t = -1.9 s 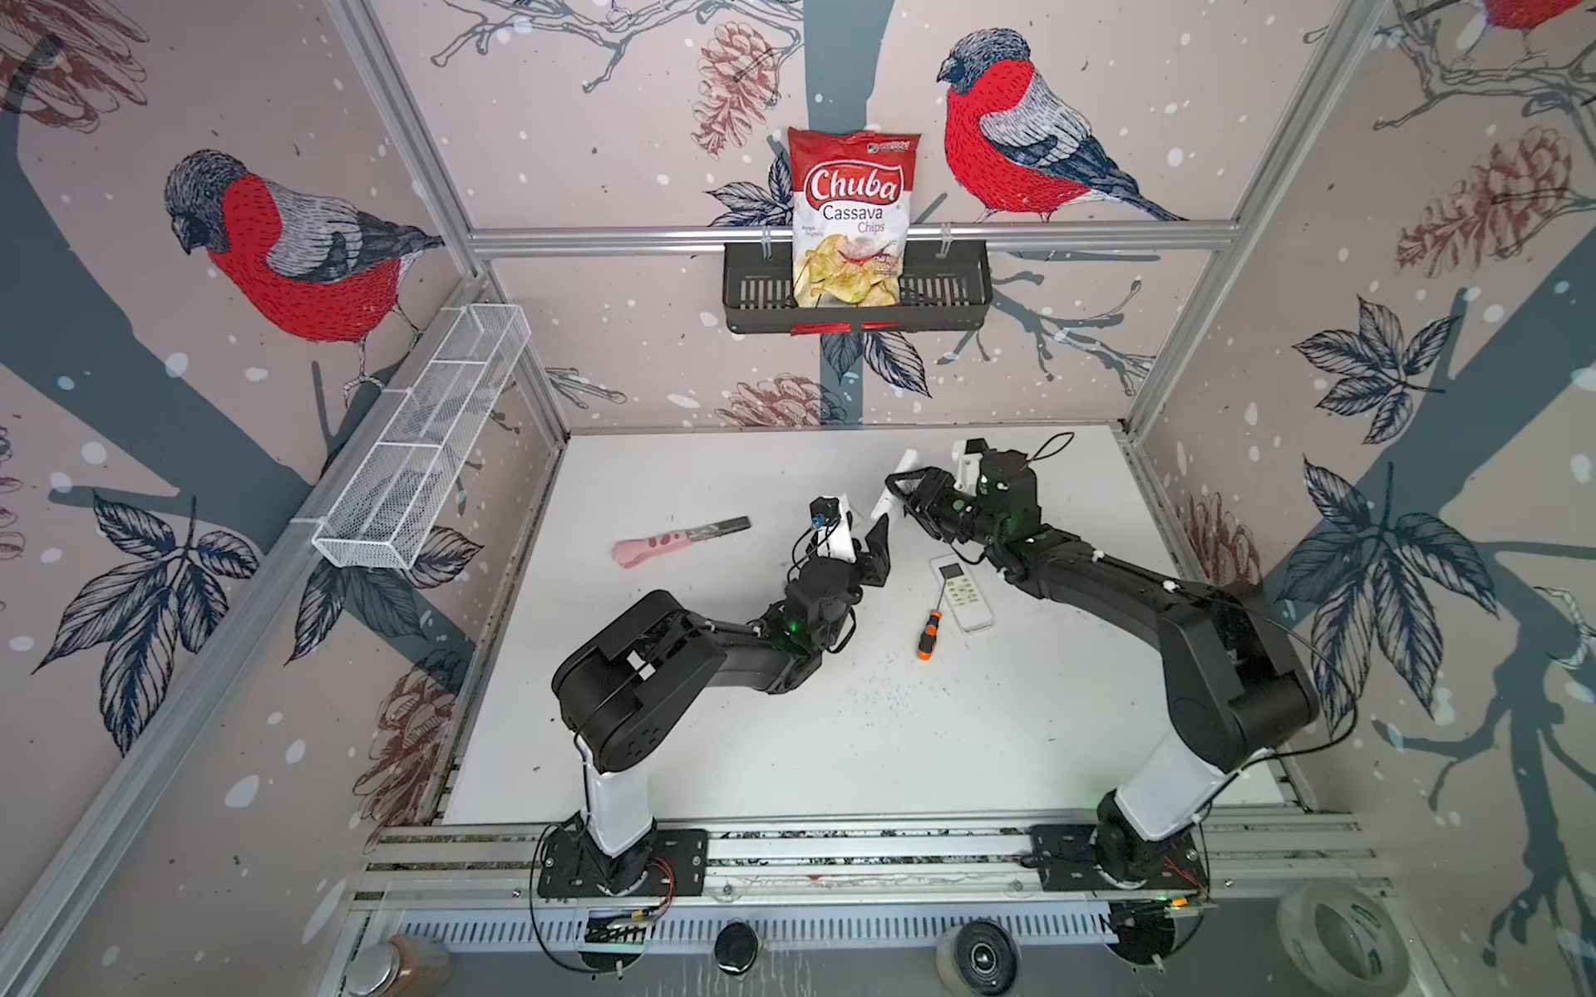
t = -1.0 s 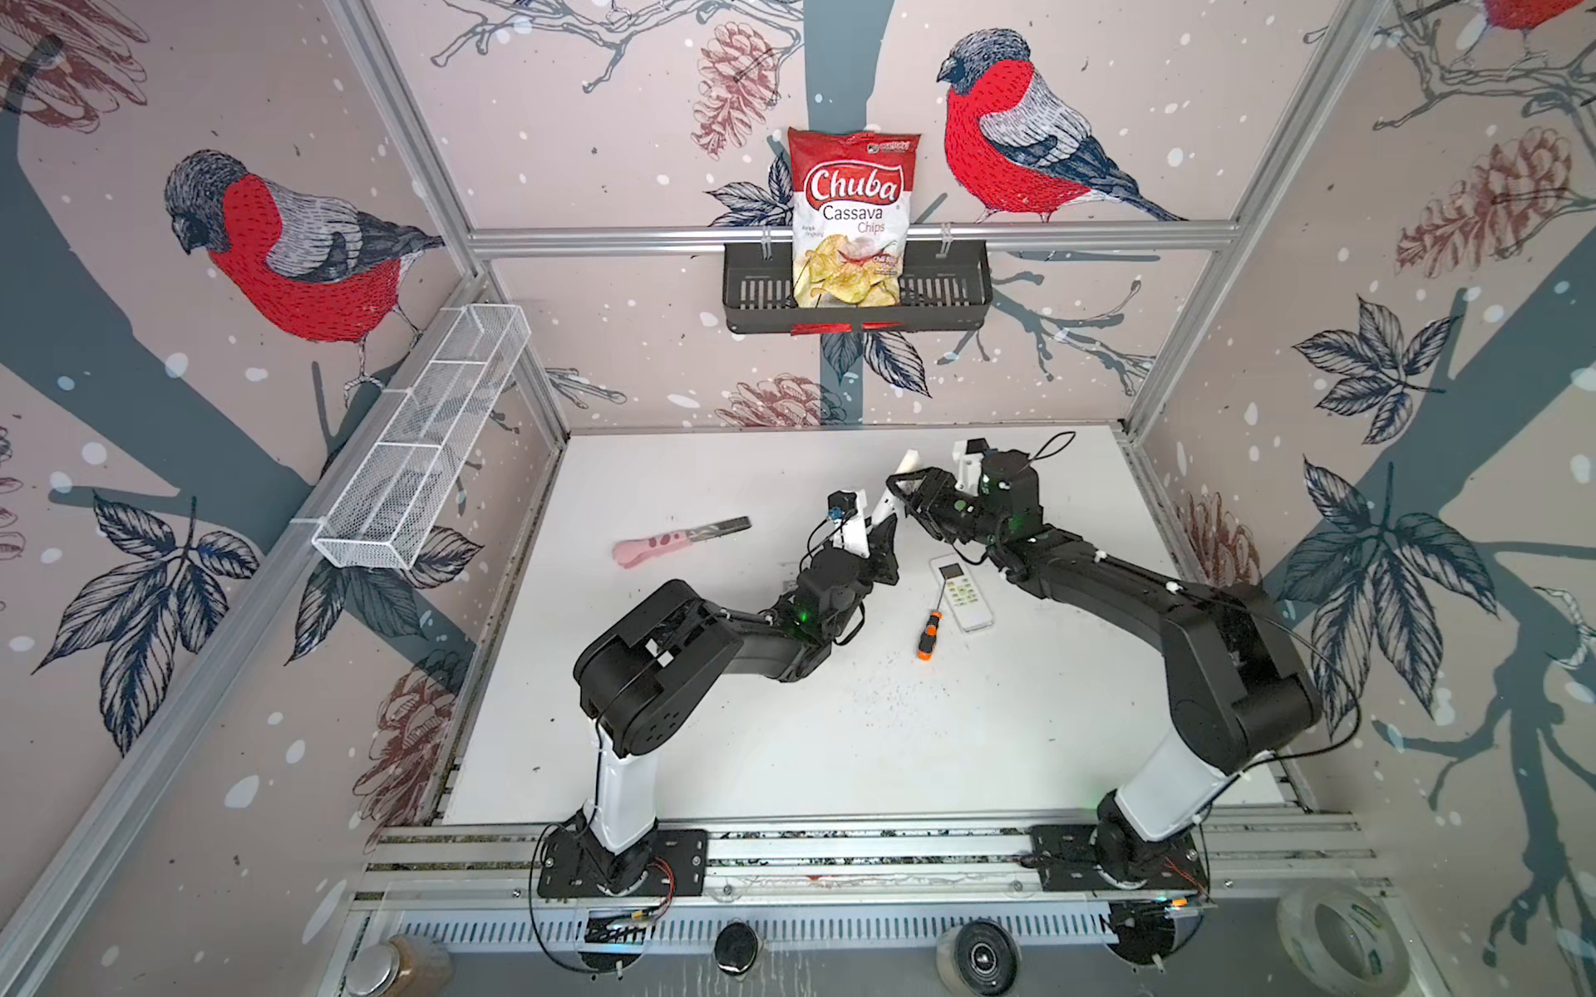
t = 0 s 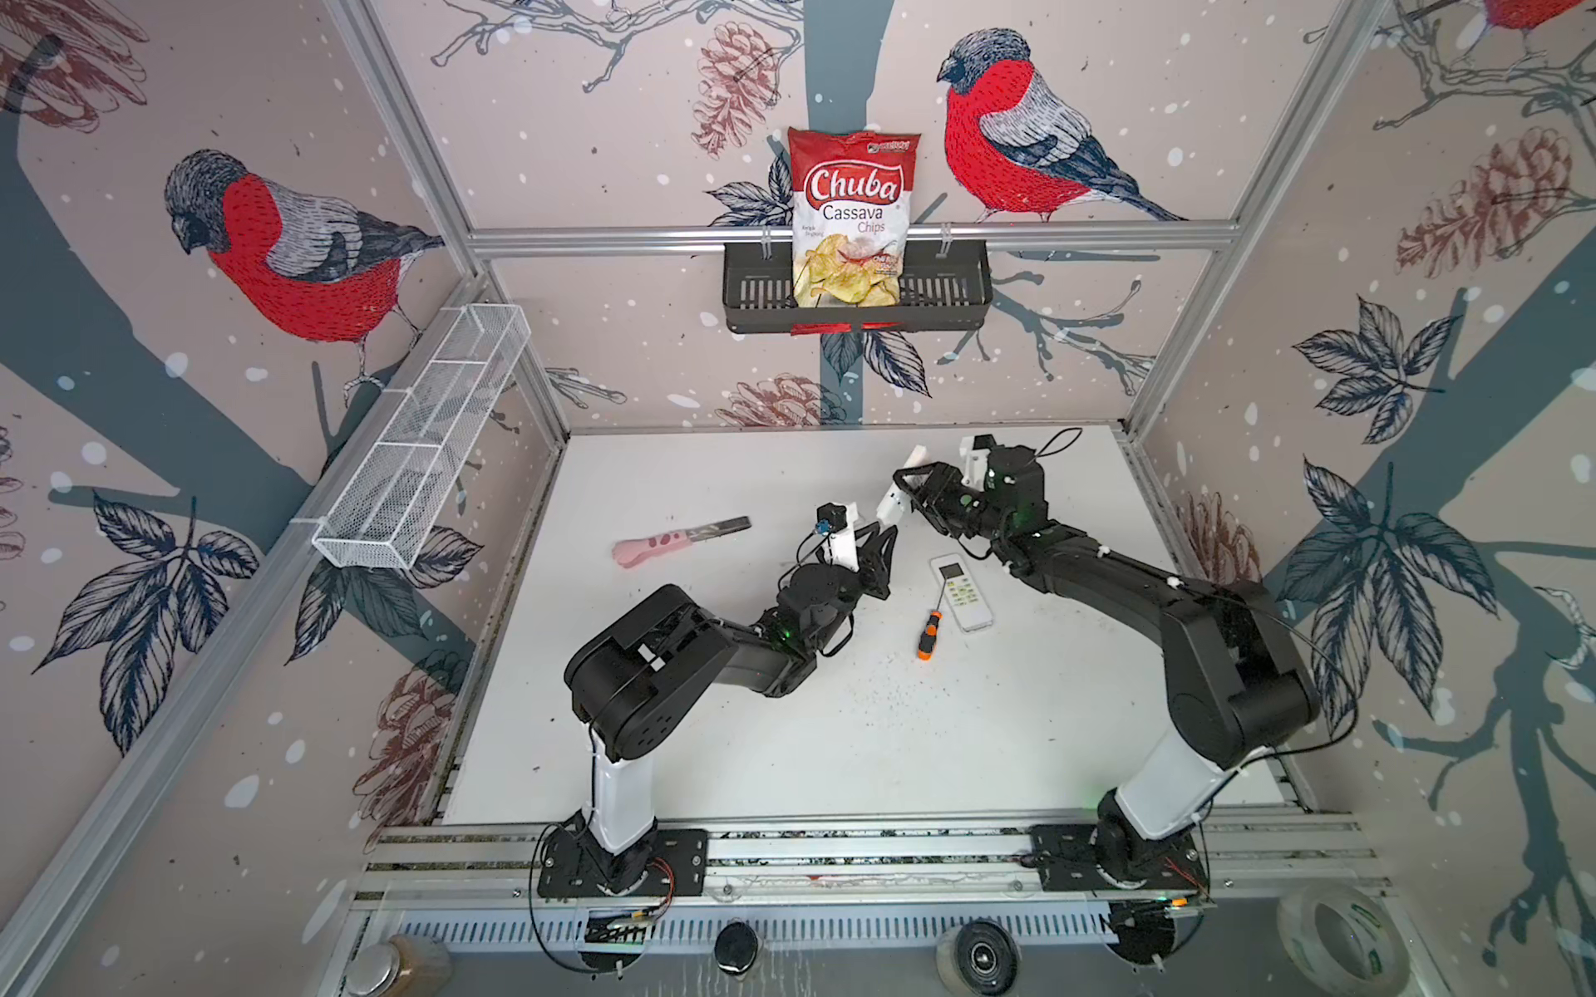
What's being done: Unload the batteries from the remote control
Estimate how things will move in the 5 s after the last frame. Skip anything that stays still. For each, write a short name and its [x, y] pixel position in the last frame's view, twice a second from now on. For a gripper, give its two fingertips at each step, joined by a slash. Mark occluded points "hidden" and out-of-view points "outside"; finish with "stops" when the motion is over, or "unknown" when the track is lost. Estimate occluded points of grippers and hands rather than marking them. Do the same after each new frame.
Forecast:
white remote control: [900, 484] [896, 485] [892, 486] [892, 486] [897, 484] [898, 482] [898, 481] [895, 484] [898, 484] [910, 484] [894, 518]
white battery cover: [890, 506] [885, 506] [880, 506] [880, 506] [886, 504] [888, 501] [888, 501] [888, 501] [890, 501] [878, 513] [851, 515]
small black battery: hidden hidden hidden hidden hidden hidden hidden hidden hidden [898, 516] [891, 549]
small black battery: hidden hidden hidden hidden hidden hidden hidden hidden hidden [900, 511] [893, 543]
robot's left gripper: [880, 525]/[895, 528] [886, 524]/[901, 528] [858, 517]/[892, 521] [871, 507]/[886, 508] [878, 514]/[889, 516] [883, 522]/[892, 524] [890, 519]/[897, 521] [893, 515]/[901, 518] [901, 514]/[906, 516] [885, 522]/[891, 524] [793, 537]/[798, 538]
robot's right gripper: [895, 475]/[909, 493] [895, 475]/[909, 493] [894, 474]/[907, 493] [887, 478]/[901, 496] [889, 477]/[903, 495] [892, 473]/[906, 490] [891, 473]/[906, 490] [889, 475]/[903, 492] [891, 475]/[905, 492] [901, 475]/[918, 492] [869, 501]/[893, 510]

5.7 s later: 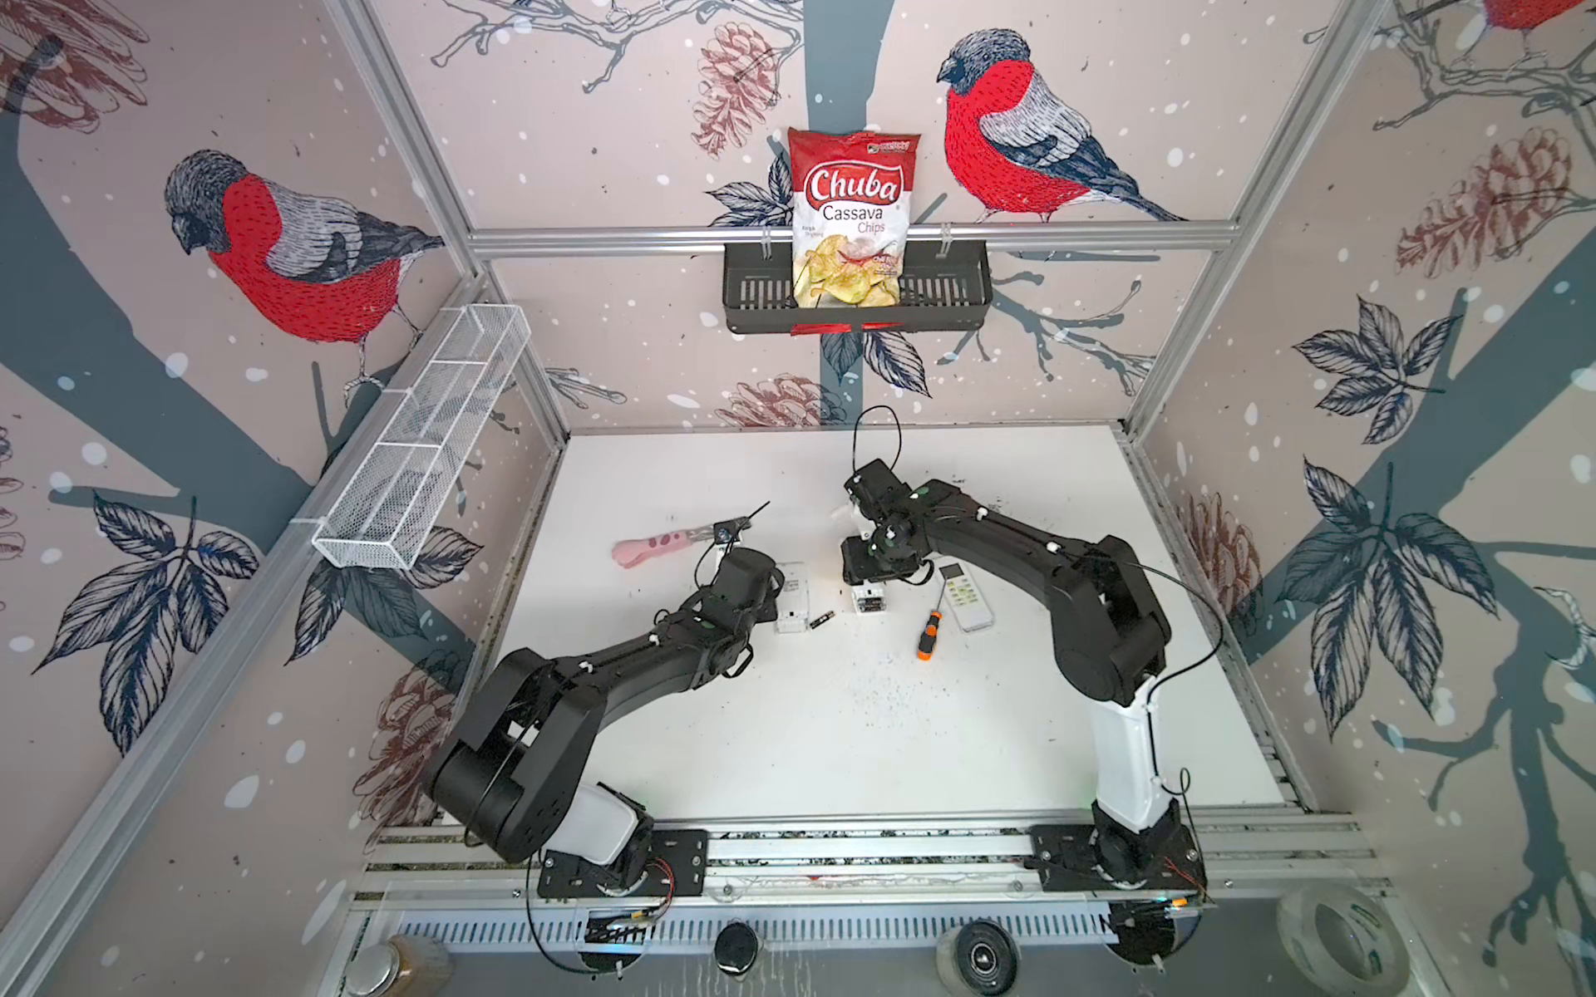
orange-handled screwdriver: [930, 626] [930, 626] [930, 626] [930, 626] [930, 626] [930, 626] [927, 621] [920, 603] [895, 563] [878, 569] [865, 571]
robot's left gripper: [744, 580]/[751, 579] [727, 591]/[758, 585] [714, 566]/[762, 555] [721, 560]/[777, 550] [767, 553]/[822, 550] [776, 552]/[830, 550] [774, 555]/[828, 553] [773, 551]/[820, 542] [830, 552]/[853, 545] [847, 547]/[864, 539] [855, 543]/[865, 539]
robot's right gripper: [845, 577]/[875, 572] [853, 602]/[883, 595] [841, 607]/[876, 595] [851, 583]/[892, 573] [913, 621]/[953, 620] [911, 638]/[941, 639] [911, 634]/[927, 634] [911, 613]/[925, 611] [890, 589]/[904, 585] [872, 591]/[885, 586] [862, 591]/[874, 585]

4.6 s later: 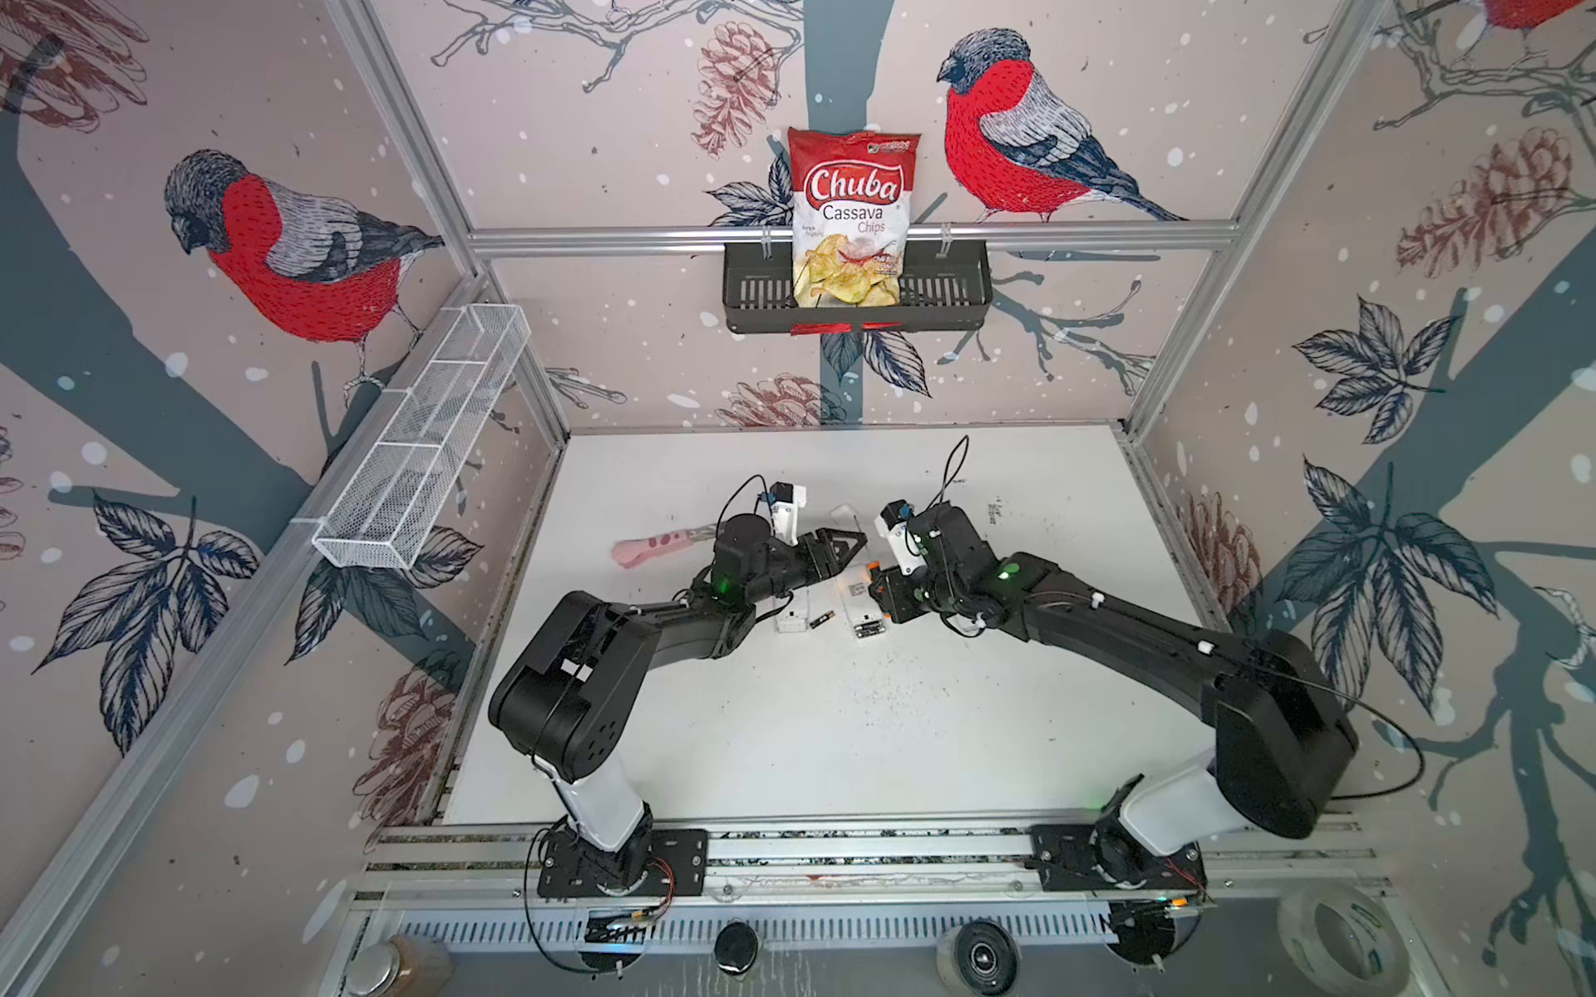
orange-handled screwdriver: [875, 571] [863, 571] [859, 567] [853, 554] [849, 529] [847, 517] [843, 512] [839, 513] [832, 512] stops
robot's left gripper: [849, 545]/[865, 538] [858, 543]/[865, 539] [864, 536]/[865, 536] [851, 524]/[852, 524] [840, 480]/[841, 479] [831, 476]/[831, 476] [823, 472]/[824, 472] [821, 472]/[821, 472] [814, 474]/[814, 474] stops
robot's right gripper: [871, 591]/[883, 586] [860, 591]/[872, 586] [857, 590]/[870, 584] [872, 569]/[909, 559] [904, 541]/[917, 542] [862, 520]/[868, 522] [839, 508]/[842, 512] [827, 506]/[828, 509] stops

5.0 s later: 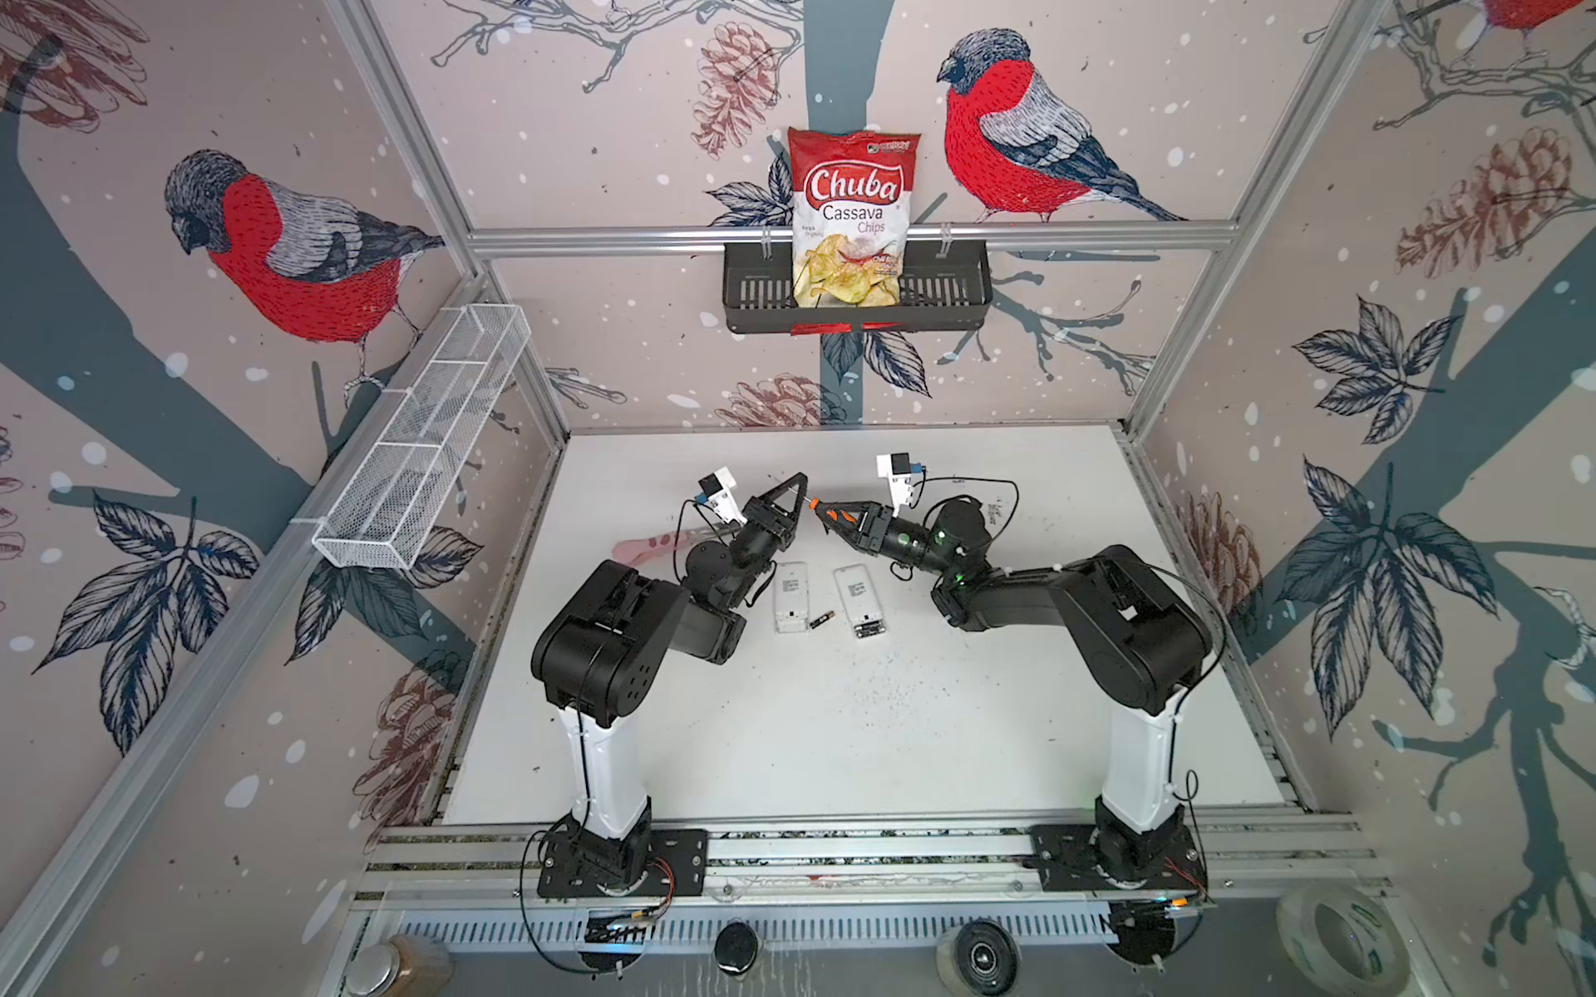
orange-handled screwdriver: [825, 511] [835, 501] [890, 524] [928, 572] [933, 634] [929, 651] [923, 648] [912, 638] [912, 635] [926, 628] [940, 622]
robot's left gripper: [804, 477]/[804, 477] [804, 490]/[808, 472] [795, 484]/[810, 469] [818, 538]/[860, 531] [812, 567]/[856, 574] [828, 572]/[859, 582] [841, 588]/[865, 598] [847, 587]/[869, 596] [841, 583]/[865, 591] [846, 616]/[870, 621] [839, 626]/[871, 632]
robot's right gripper: [818, 508]/[818, 510] [826, 497]/[827, 499] [881, 501]/[885, 504] [935, 576]/[942, 579] [934, 646]/[944, 646] [928, 657]/[938, 657] [921, 655]/[930, 655] [912, 644]/[922, 643] [914, 635]/[924, 635] [936, 622]/[945, 623] [938, 623]/[948, 624]

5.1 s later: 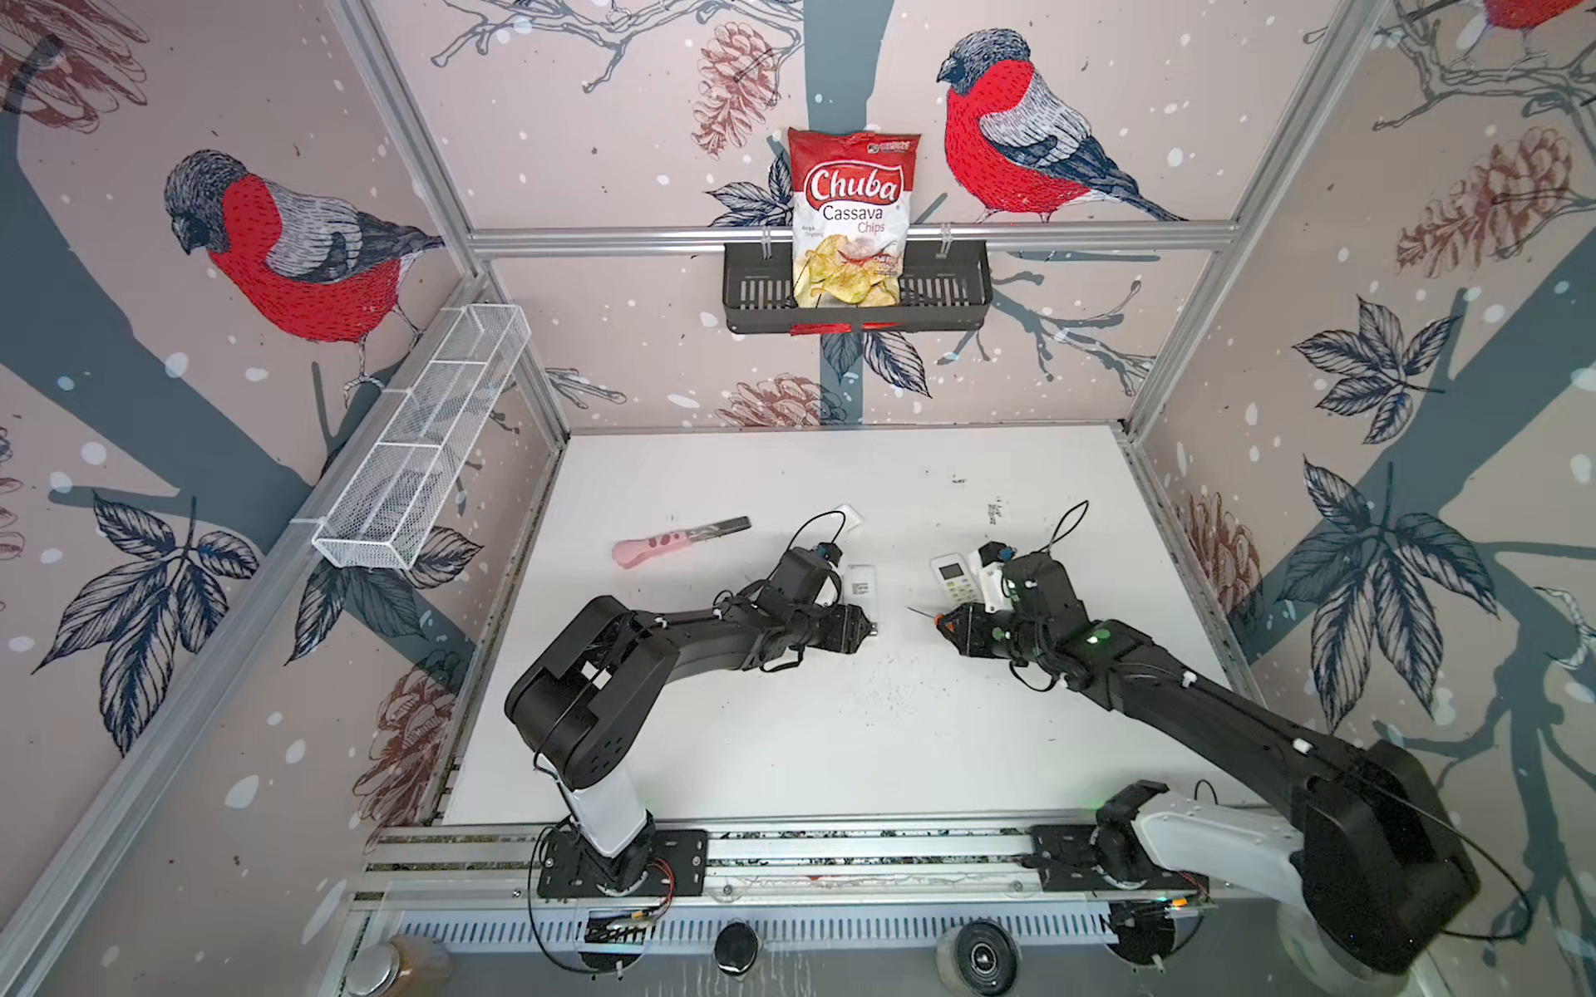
small black battery: [863, 633] [882, 624] [886, 622] [885, 623] [885, 623] [885, 623] [885, 624] [888, 629] [896, 639] [904, 655] [907, 654]
robot's left gripper: [838, 623]/[870, 629] [855, 621]/[886, 624] [860, 593]/[886, 597] [853, 584]/[868, 587] stops

